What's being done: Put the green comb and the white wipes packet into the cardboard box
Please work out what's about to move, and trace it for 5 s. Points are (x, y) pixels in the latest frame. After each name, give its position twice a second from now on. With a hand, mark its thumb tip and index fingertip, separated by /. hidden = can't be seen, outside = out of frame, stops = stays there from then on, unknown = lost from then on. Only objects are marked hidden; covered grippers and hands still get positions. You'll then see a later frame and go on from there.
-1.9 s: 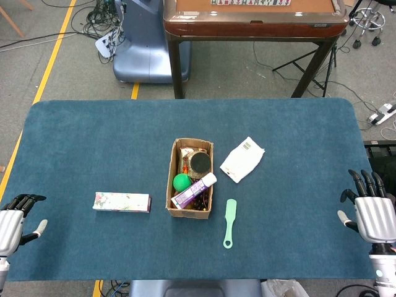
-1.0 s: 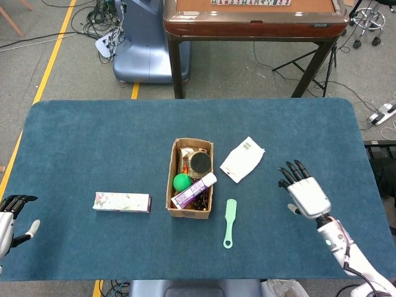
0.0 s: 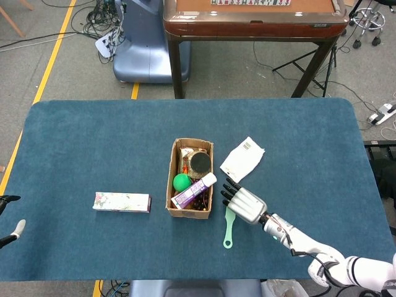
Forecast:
green comb: (230, 223) (230, 223) (230, 223) (231, 223) (230, 221) (230, 221) (236, 221) (231, 205) (214, 185) (200, 175) (189, 181)
right robot hand: (236, 211)/(223, 202) (233, 210)/(220, 204) (232, 210)/(219, 204) (235, 209)/(221, 205) (235, 208)/(221, 204) (237, 208)/(222, 204) (245, 210)/(228, 205) (241, 194)/(225, 191) (224, 175)/(210, 169) (210, 165)/(195, 156) (207, 171)/(187, 150)

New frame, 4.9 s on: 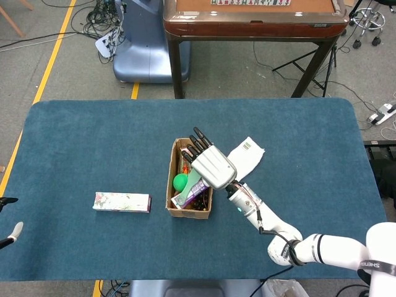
green comb: (192, 180) (176, 183) stops
white wipes packet: (243, 160) (243, 160) (243, 160) (243, 160) (243, 160) (243, 160) (243, 160) (243, 161) (245, 161) (248, 154) (238, 143)
right robot hand: (203, 171)/(183, 153) (223, 168)/(206, 140) (256, 168)/(243, 139) (281, 169)/(269, 140) (267, 176)/(251, 147) (253, 178)/(236, 148) (247, 178)/(228, 150) (246, 177)/(228, 153) (247, 175)/(231, 154) (249, 167)/(234, 146) (239, 158)/(223, 135)

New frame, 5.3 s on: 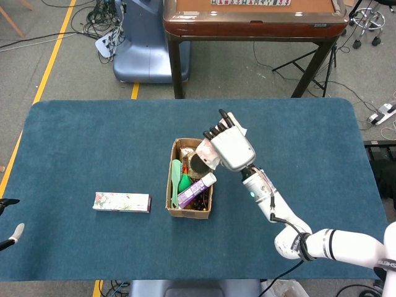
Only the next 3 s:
white wipes packet: (222, 141) (191, 161) (182, 169) (179, 167) stops
left robot hand: (23, 224)/(20, 200) (20, 224)/(17, 200) (19, 224)/(15, 200) (20, 224)/(16, 201) (21, 225)/(17, 201) (27, 224)/(25, 201) (35, 224)/(34, 202)
right robot hand: (224, 157)/(206, 135) (195, 177)/(174, 161) (188, 185)/(164, 166) (192, 184)/(168, 159) (202, 177)/(181, 151) (265, 186)/(252, 157) (309, 204)/(304, 172)

